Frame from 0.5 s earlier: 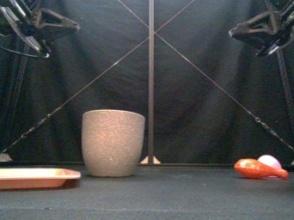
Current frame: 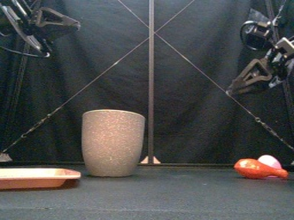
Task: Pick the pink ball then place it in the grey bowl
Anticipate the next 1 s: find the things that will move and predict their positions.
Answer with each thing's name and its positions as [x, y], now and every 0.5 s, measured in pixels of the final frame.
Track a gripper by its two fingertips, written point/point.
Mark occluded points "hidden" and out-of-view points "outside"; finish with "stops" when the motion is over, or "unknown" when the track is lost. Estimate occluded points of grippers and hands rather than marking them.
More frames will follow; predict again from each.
right gripper: [227, 92]/[229, 95] [260, 141]/[264, 143] [280, 166]/[271, 161]

